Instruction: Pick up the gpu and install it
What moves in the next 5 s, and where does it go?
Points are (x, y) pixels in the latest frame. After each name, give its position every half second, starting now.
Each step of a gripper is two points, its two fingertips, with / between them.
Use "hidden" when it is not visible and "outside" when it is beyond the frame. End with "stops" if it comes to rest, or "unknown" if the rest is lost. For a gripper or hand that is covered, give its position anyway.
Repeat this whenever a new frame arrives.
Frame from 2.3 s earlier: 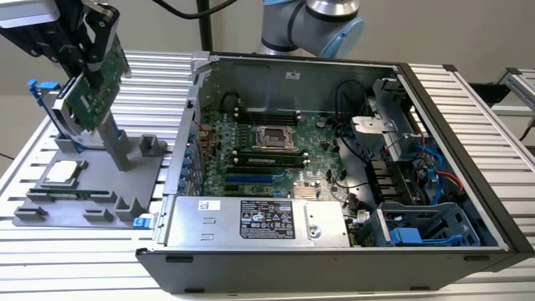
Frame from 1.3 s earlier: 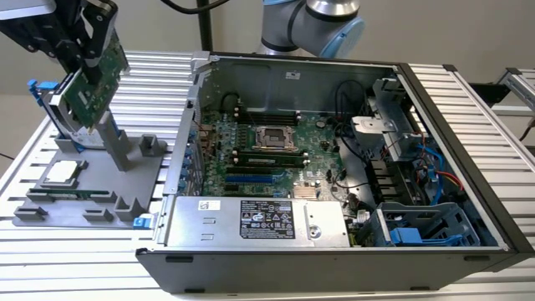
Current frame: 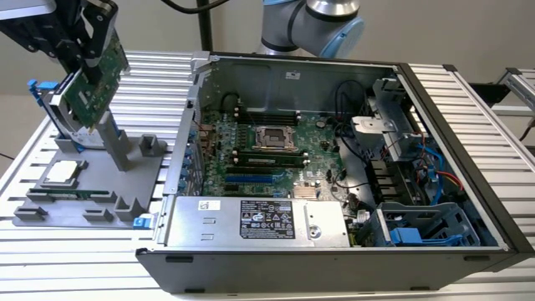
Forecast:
graphics card: (90, 82) (93, 82) (98, 82) (103, 83) (108, 83) (113, 83) (119, 83) (123, 83) (126, 83) (129, 84) (133, 84)
gripper: (87, 78)/(87, 78) (90, 78)/(90, 78) (94, 78)/(94, 78) (100, 79)/(100, 79) (106, 79)/(106, 79) (111, 79)/(111, 79) (116, 79)/(116, 79) (120, 79)/(120, 79) (123, 79)/(123, 79) (126, 79)/(126, 79) (131, 80)/(131, 80)

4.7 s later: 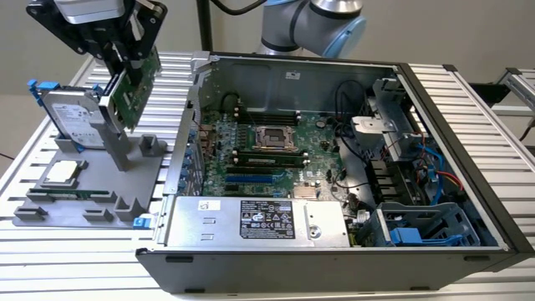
graphics card: (131, 84) (135, 84) (138, 84) (141, 84) (145, 84) (149, 84) (153, 84) (157, 84) (161, 84) (166, 84) (170, 84)
gripper: (128, 80)/(128, 80) (133, 80)/(133, 80) (136, 80)/(136, 80) (139, 80)/(139, 80) (143, 80)/(143, 80) (147, 80)/(147, 80) (151, 80)/(151, 80) (155, 80)/(155, 80) (160, 80)/(160, 80) (165, 81)/(165, 81) (169, 81)/(169, 81)

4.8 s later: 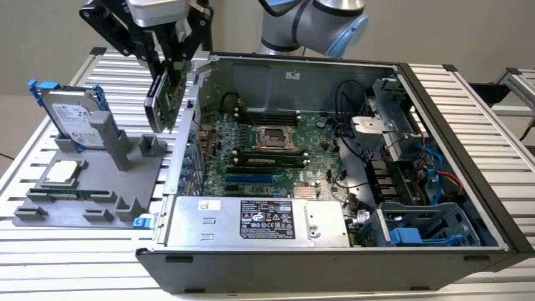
graphics card: (168, 84) (173, 84) (180, 84) (186, 84) (194, 84) (202, 84) (211, 84) (219, 84) (226, 84) (234, 84) (242, 84)
gripper: (167, 81)/(167, 81) (172, 81)/(172, 81) (178, 81)/(178, 81) (185, 81)/(185, 81) (194, 82)/(194, 82) (202, 82)/(202, 82) (210, 82)/(210, 82) (218, 82)/(218, 82) (226, 83)/(226, 83) (233, 83)/(233, 83) (241, 83)/(241, 83)

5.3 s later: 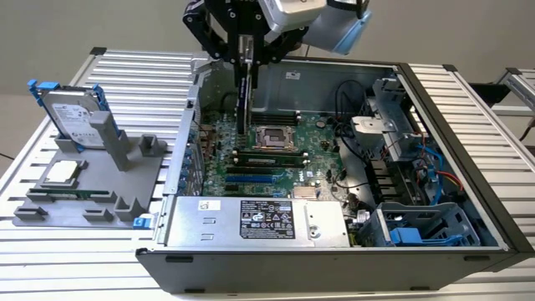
graphics card: (247, 84) (255, 85) (264, 85) (273, 86) (282, 86) (290, 86) stops
gripper: (246, 83)/(246, 83) (254, 83)/(254, 83) (264, 84)/(264, 84) (272, 84)/(272, 84) (281, 84)/(281, 84) (288, 85)/(288, 85) stops

